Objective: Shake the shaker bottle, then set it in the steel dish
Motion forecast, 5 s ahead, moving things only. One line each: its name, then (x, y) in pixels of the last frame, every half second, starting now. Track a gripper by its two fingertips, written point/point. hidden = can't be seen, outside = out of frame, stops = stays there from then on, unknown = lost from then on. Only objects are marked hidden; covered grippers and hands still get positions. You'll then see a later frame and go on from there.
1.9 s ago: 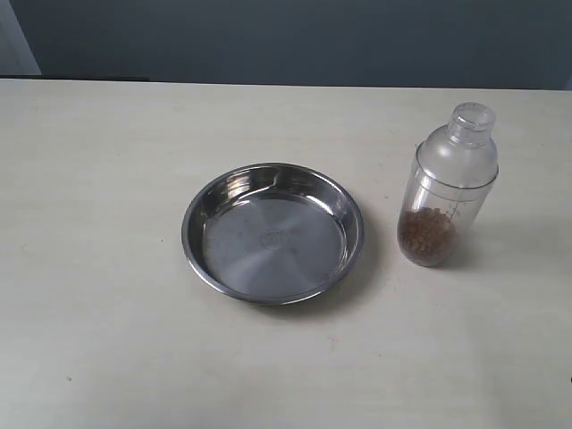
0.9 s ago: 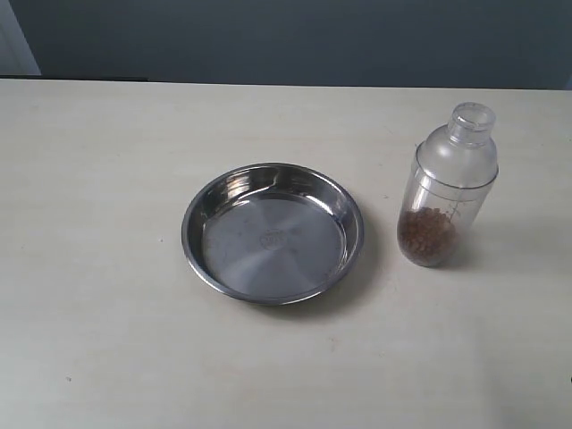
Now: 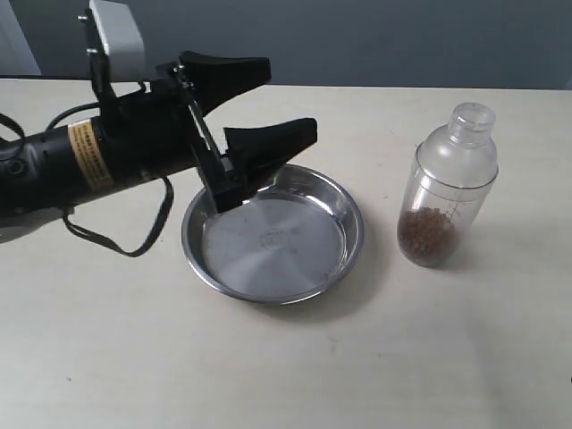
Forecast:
clear plastic shaker bottle: (448, 186) (448, 186) (448, 186) (448, 186) (448, 186) (448, 186) (453, 187) (461, 189) stops
robot's left gripper: (278, 61)/(322, 119) (356, 118)/(401, 176) (348, 133)/(394, 187) (390, 141)/(440, 203) (403, 150)/(458, 203) (413, 152)/(467, 204) (435, 157)/(490, 207) (442, 171)/(497, 223) (444, 168)/(501, 219) (457, 181)/(514, 233) (466, 166)/(525, 218)

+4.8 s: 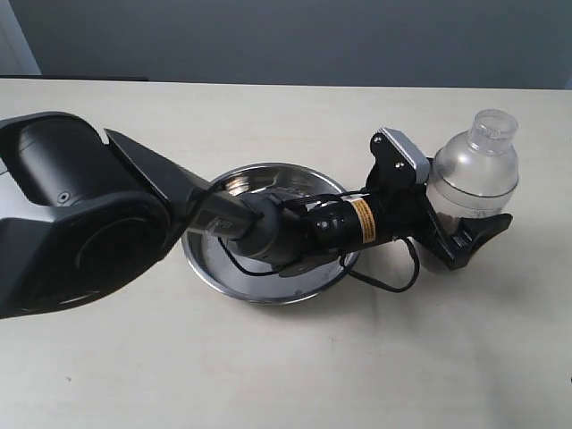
clear plastic shaker bottle: (467, 190) (462, 183) (459, 176) (462, 142) (452, 70) (350, 131) (286, 38) (268, 31) (295, 114) (327, 123) (281, 122)
robot's left gripper: (467, 166)/(526, 217) (455, 163)/(517, 207) (457, 167)/(513, 203) (465, 119)/(529, 157) (452, 8)/(531, 44) (342, 108)/(409, 137) (289, 34)/(367, 75) (249, 26)/(330, 53) (282, 79)/(357, 113) (313, 75)/(390, 123) outside

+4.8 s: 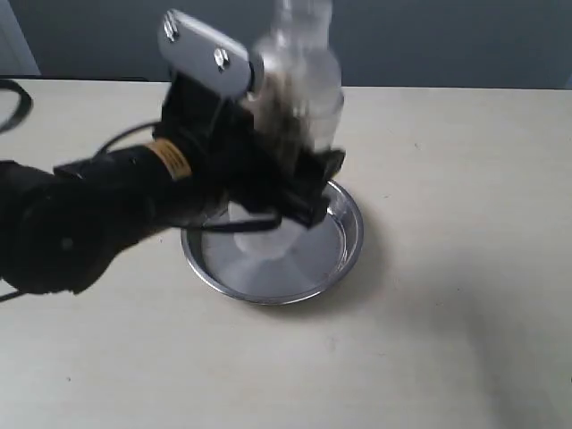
clear plastic shaker bottle: (286, 123) (273, 121) (290, 45) (288, 55) (297, 43) (258, 70) (218, 48) (234, 24) (272, 13) (270, 5) (243, 3)
robot's left gripper: (272, 93)/(347, 128) (257, 96)/(331, 137) outside/(355, 41) (265, 23)/(357, 62) outside/(364, 30) outside outside/(373, 39) outside/(392, 24) (285, 94)/(366, 130) outside/(362, 15) outside

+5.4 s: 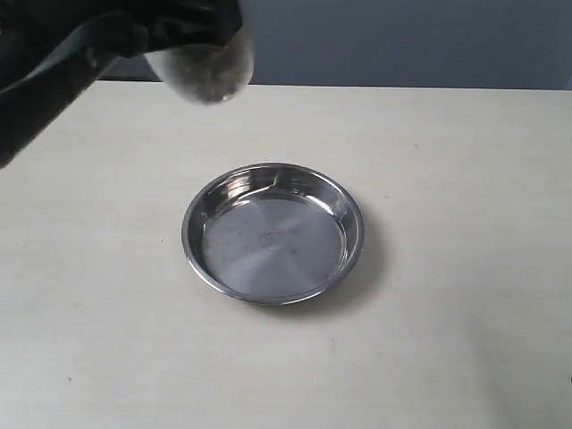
clear plastic shaker bottle: (195, 7) (213, 76) (236, 59) (258, 4) (270, 0) hidden (274, 35) (290, 3) (287, 88) (250, 161) (203, 190)
robot's left gripper: outside (203, 56)/(284, 72) (226, 12)/(310, 33) (250, 161)/(316, 191) (229, 74)/(306, 92) outside outside (260, 113)/(332, 140) outside outside (193, 168)/(261, 183)

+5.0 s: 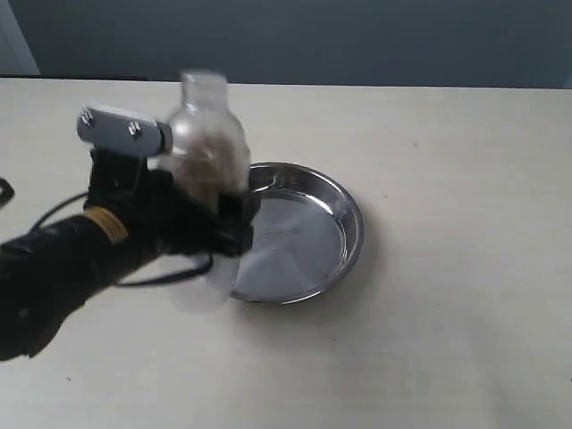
clear plastic shaker bottle: (203, 190) (235, 70) (254, 108) (263, 159) (261, 180) (280, 186) (276, 184) (279, 185) (285, 189) stops
robot's left gripper: (193, 168)/(261, 183) (220, 38)/(302, 55) (252, 77)/(328, 110) (245, 134)/(312, 156) (242, 162)/(305, 174) (263, 167)/(324, 190) (258, 164)/(319, 187) (264, 165)/(325, 190) (267, 161)/(339, 187) (252, 110)/(333, 136) (222, 4)/(250, 13)

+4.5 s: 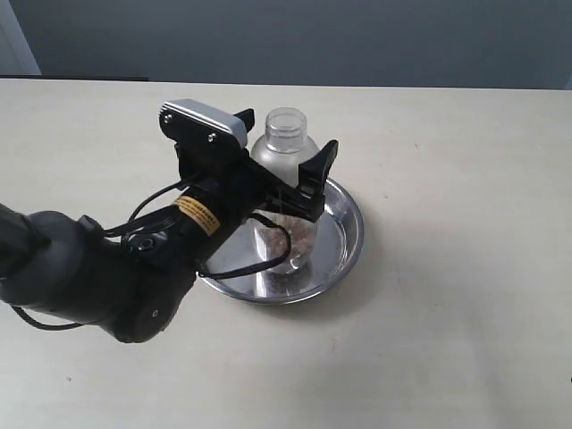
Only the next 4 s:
robot's left gripper: (252, 114)/(333, 140) outside/(272, 14) (72, 113)/(73, 113) (11, 106)/(11, 106) outside outside outside outside outside

